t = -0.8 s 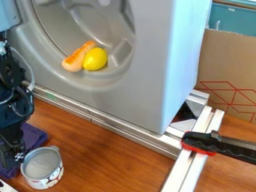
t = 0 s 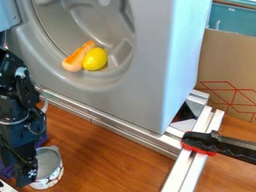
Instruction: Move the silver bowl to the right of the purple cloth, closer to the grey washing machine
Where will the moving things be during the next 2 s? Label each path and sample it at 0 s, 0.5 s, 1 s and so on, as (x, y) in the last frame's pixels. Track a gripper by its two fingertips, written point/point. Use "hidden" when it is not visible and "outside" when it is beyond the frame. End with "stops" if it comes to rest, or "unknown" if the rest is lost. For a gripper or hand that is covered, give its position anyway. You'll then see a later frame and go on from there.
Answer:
silver bowl with patterned side: (42, 168) (46, 167) (55, 155) (65, 139) (72, 129)
black robot gripper: (21, 186)/(6, 166) (27, 190)/(12, 172) (40, 177)/(25, 159) (51, 157)/(36, 141) (58, 144)/(42, 130)

